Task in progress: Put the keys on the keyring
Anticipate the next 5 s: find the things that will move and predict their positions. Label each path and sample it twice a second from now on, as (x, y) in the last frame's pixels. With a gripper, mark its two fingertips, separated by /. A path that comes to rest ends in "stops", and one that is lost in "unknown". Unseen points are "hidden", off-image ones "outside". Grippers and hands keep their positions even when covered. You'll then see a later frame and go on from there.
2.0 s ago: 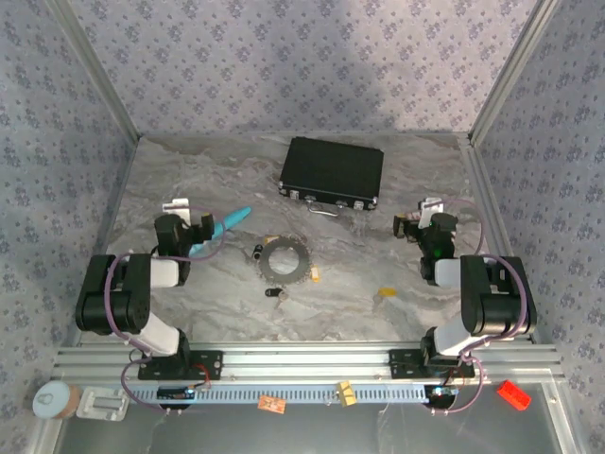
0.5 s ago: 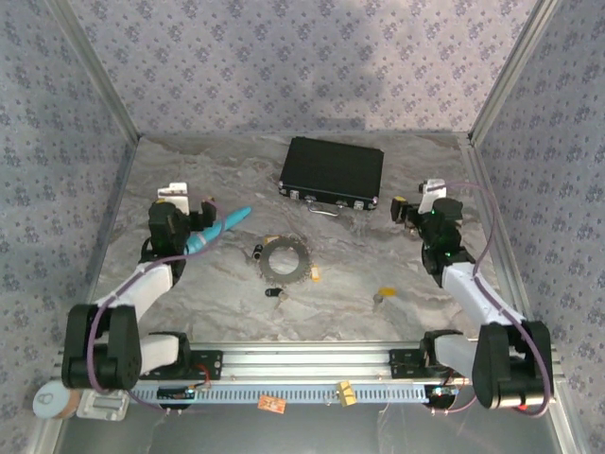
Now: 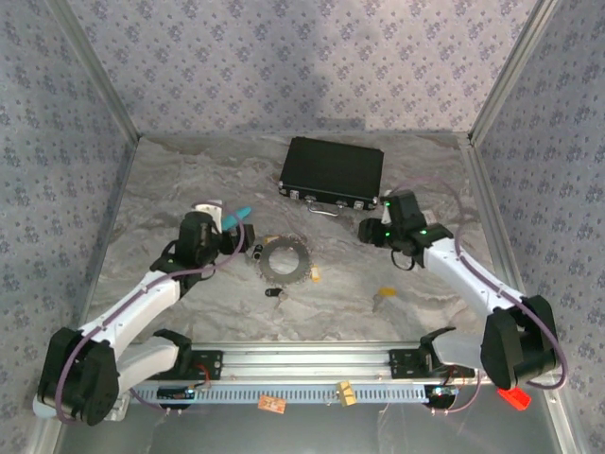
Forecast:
robot's left gripper: (219, 228)/(249, 227) (232, 254)/(254, 244) (240, 270)/(254, 262) (240, 271)/(253, 264) (239, 270)/(252, 264) (248, 274)/(260, 269) (249, 271)/(261, 267) (250, 268)/(262, 263) (253, 270)/(265, 266) (250, 269)/(261, 264) (250, 269)/(259, 266)
robot's right gripper: (359, 230)/(374, 232) (302, 272)/(310, 269) (296, 277)/(303, 275) (298, 274)/(302, 273) (309, 253)/(313, 252) (304, 261)/(311, 259) (292, 236)/(300, 240) (290, 258)/(298, 259) (292, 274)/(300, 273) (289, 277)/(298, 276) (286, 275)/(294, 273)

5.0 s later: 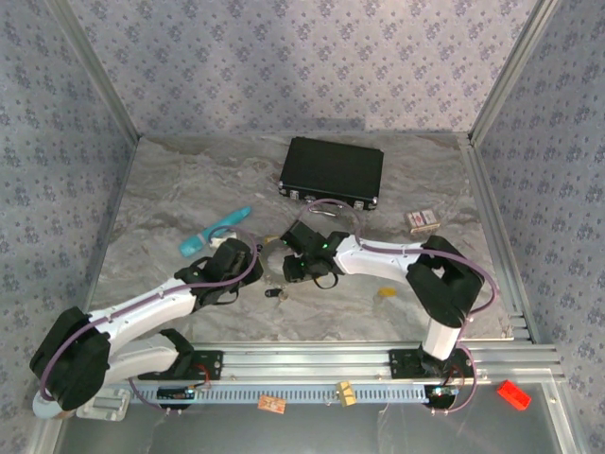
robot's left gripper: (250, 269)/(259, 266) (253, 261)/(262, 262) (255, 265)/(263, 272) (263, 269)/(269, 275) (261, 269)/(266, 275) (261, 271)/(266, 276) (260, 272)/(263, 275) (260, 272)/(262, 275) (261, 273)/(261, 273) (266, 256)/(266, 256) (282, 255)/(282, 255)
robot's right gripper: (286, 274)/(294, 273) (292, 273)/(300, 272) (303, 270)/(312, 269) (310, 273)/(318, 272) (311, 274)/(320, 273) (311, 274)/(320, 273) (312, 274)/(320, 273) (312, 275)/(321, 273) (312, 275)/(321, 274) (326, 245)/(334, 244) (339, 232)/(351, 223)

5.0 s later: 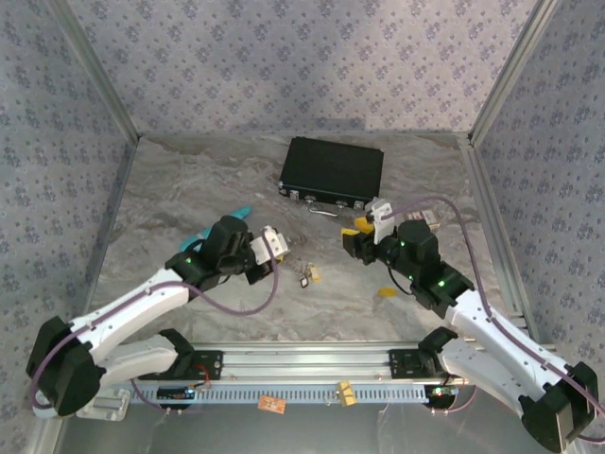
metal keyring disc with tagged keys: (294, 260) (291, 266) (295, 268) (298, 269) (297, 269) (294, 271) (293, 273) (292, 274) (293, 275) (295, 274) (303, 266)
robot's left gripper: (282, 255)/(282, 255) (291, 257)/(291, 257) (295, 259)/(295, 259) (296, 260)/(296, 260) (291, 254)/(293, 263) (289, 260)/(291, 269) (290, 261)/(291, 269) (290, 268)/(290, 268) (291, 271)/(291, 271) (290, 273)/(290, 273) (275, 244)/(286, 280)
robot's right gripper: (339, 232)/(351, 223) (310, 259)/(313, 244) (300, 267)/(300, 256) (295, 263)/(296, 260) (296, 263)/(296, 263) (294, 264)/(294, 264) (292, 267)/(292, 267) (292, 269)/(292, 269) (290, 272)/(290, 267) (290, 272)/(290, 271) (306, 256)/(306, 256)

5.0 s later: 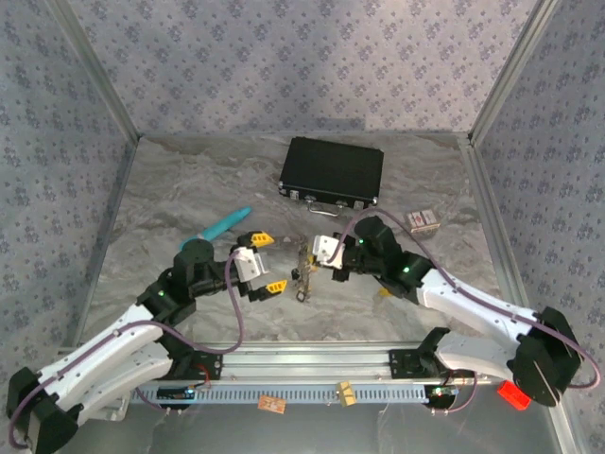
metal keyring disc with tagged keys: (303, 266) (355, 241) (399, 237) (418, 235) (428, 235) (429, 236) (427, 235) (428, 235) (427, 235) (419, 235) (416, 236)
key with yellow tag: (384, 294) (384, 294) (384, 294) hidden (382, 298) (381, 298) (381, 298) (379, 297) (358, 295) (329, 291) (323, 290)
robot's left gripper: (274, 243)/(286, 280) (297, 243)/(310, 269) (349, 277)/(370, 296) (368, 283)/(393, 296) (373, 287)/(393, 297) (374, 291)/(384, 296) (373, 291)/(389, 301) (373, 290)/(381, 295) (353, 288)/(356, 291) (316, 285)/(323, 287) (317, 283)/(328, 286)
robot's right gripper: (306, 256)/(306, 255) (356, 223)/(356, 223) (410, 216)/(410, 216) (434, 218)/(434, 218) (441, 216)/(442, 216) (442, 216)/(442, 216) (443, 216)/(443, 216) (442, 216)/(443, 216) (441, 216)/(442, 216) (435, 218)/(435, 218) (431, 219)/(431, 219)

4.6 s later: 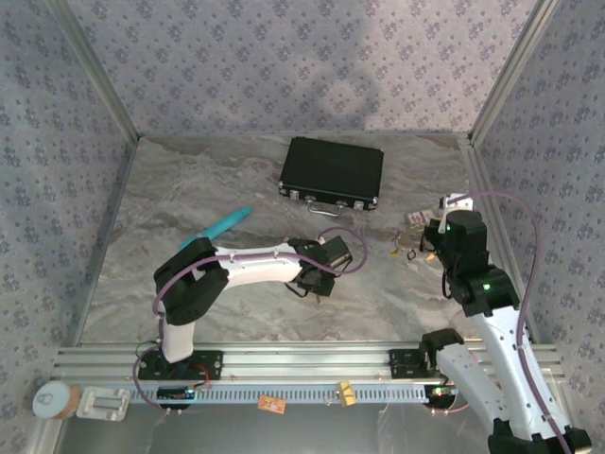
metal keyring disc with tagged keys: (417, 236) (416, 237) (414, 238) (411, 239) (408, 240) (406, 241) (405, 241) (405, 242) (404, 243) (364, 254) (324, 290)
key with yellow tag: (323, 290) (323, 290) (322, 290) (318, 291) (313, 291) (308, 291) (304, 291) (300, 291) (297, 287) (289, 265) (287, 265)
robot's left gripper: (317, 284)/(326, 287) (318, 282)/(328, 285) (317, 283)/(326, 286) (321, 281)/(321, 281) (317, 282)/(317, 283) (304, 279)/(304, 279) (299, 284)/(299, 284) (296, 286)/(298, 287) (296, 286)/(296, 286) (288, 251)/(288, 251) (288, 260)/(288, 260)
robot's right gripper: (433, 218)/(433, 218) (431, 219)/(431, 219) (430, 219)/(430, 219) (430, 219)/(430, 219) (428, 219)/(428, 219) (419, 222)/(419, 222) (416, 223)/(416, 223) (415, 223)/(415, 223) (415, 223)/(415, 223) (377, 236)/(377, 236) (320, 281)/(320, 280)

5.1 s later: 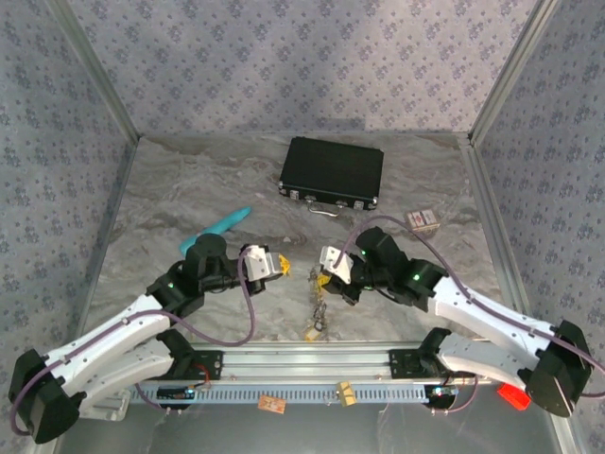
metal keyring disc with tagged keys: (317, 298) (311, 295) (306, 292) (303, 290) (303, 290) (303, 290) (304, 289) (305, 287) stops
key with yellow tag: (286, 267) (292, 269) (297, 271) (299, 273) (300, 273) (301, 273) (300, 273) (300, 272) (297, 271) (290, 270) (283, 268)
robot's left gripper: (289, 265)/(289, 265) (296, 270)/(296, 270) (300, 271)/(300, 271) (300, 273)/(300, 273) (301, 273)/(301, 273) (302, 273)/(302, 273) (301, 270)/(301, 270) (301, 270)/(301, 270) (301, 269)/(301, 269) (300, 267)/(300, 267) (292, 253)/(292, 253)
robot's right gripper: (316, 283)/(316, 282) (310, 275)/(310, 275) (306, 274)/(306, 274) (304, 276)/(303, 275) (302, 276)/(302, 276) (303, 274)/(303, 274) (303, 270)/(303, 269) stops

